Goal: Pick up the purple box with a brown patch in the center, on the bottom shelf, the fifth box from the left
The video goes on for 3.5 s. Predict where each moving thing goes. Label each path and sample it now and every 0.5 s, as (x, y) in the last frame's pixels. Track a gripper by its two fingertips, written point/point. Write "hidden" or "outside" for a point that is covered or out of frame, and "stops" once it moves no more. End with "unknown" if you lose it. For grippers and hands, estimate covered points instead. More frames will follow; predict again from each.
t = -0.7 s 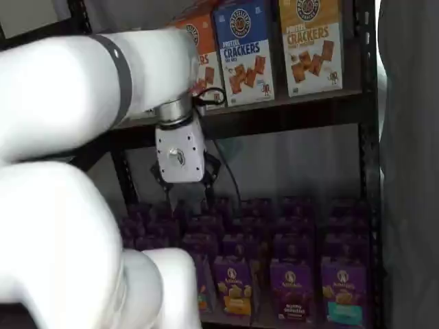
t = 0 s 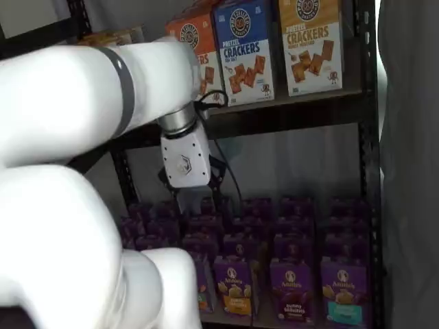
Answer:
gripper: (185, 207)/(218, 205) (196, 220)/(228, 219) (211, 243)/(243, 243) (228, 261)/(259, 262) (237, 270)/(267, 271) (241, 275)/(269, 276) (248, 276)/(276, 277) (260, 275)/(287, 275)

